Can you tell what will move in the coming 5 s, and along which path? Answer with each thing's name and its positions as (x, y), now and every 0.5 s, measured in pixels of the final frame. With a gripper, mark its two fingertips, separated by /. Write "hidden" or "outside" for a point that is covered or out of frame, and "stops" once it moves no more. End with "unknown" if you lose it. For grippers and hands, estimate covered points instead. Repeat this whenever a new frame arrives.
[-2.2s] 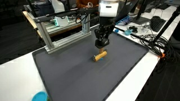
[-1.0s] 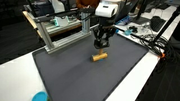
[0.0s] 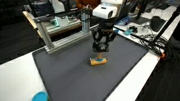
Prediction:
wooden roller: (99, 59) (100, 57) (101, 55) (100, 54) (96, 54) (95, 53) (98, 48) (97, 41) (95, 34) (95, 33) (96, 37)
blue play dough: (99, 60) (100, 59) (102, 58) (101, 58) (96, 58) (94, 58) stops
gripper: (98, 47)/(105, 47) (99, 47)/(105, 47) (99, 44)/(105, 44) (101, 40)/(107, 39) (93, 42)/(99, 42) (93, 43)/(99, 41) (95, 42)/(100, 39) (98, 30)/(102, 28) (97, 22)/(99, 18) (99, 18)/(98, 14) (99, 21)/(98, 17)

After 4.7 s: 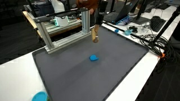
wooden roller: (95, 34) (96, 39) (95, 48) (94, 51) (94, 53) (94, 54) (94, 54) (98, 54) (98, 54) (96, 55) (94, 55)
gripper: (99, 18)/(98, 14) (100, 25)/(98, 21) (98, 33)/(95, 30) (97, 37)/(95, 34) (99, 41)/(96, 37) (98, 42)/(95, 39) (97, 43)/(94, 40) (98, 44)/(95, 40) (101, 43)/(98, 39) (97, 40)/(95, 37) (93, 45)/(91, 40)

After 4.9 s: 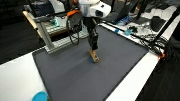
gripper: (93, 44)/(91, 40) (92, 45)/(90, 41) (94, 45)/(91, 41) (94, 45)/(92, 41) (98, 39)/(95, 36) (92, 42)/(90, 39) (91, 45)/(88, 41) (91, 45)/(89, 42) (92, 45)/(89, 42) (93, 45)/(90, 42) (94, 46)/(91, 42)

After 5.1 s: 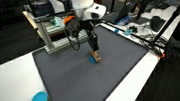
wooden roller: (96, 55) (96, 55) (98, 54) (100, 53) (102, 52) (96, 54) (91, 55) (85, 55) (94, 46) (95, 25) (92, 14)
gripper: (94, 46)/(91, 42) (95, 46)/(92, 42) (96, 46)/(93, 42) (103, 45)/(100, 41) (100, 42)/(97, 38) (92, 45)/(91, 41) (87, 45)/(87, 41) (82, 46)/(82, 42) (95, 36)/(93, 32) (96, 7)/(96, 7) outside

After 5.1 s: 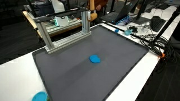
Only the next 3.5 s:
wooden roller: (92, 13) (90, 15) (89, 17) (86, 18) (82, 19) (78, 18) (77, 20) (77, 21)
gripper: outside outside (86, 1)/(90, 0) (82, 2)/(87, 1) (77, 3)/(82, 2) (74, 4)/(78, 3) (72, 4)/(78, 3) outside

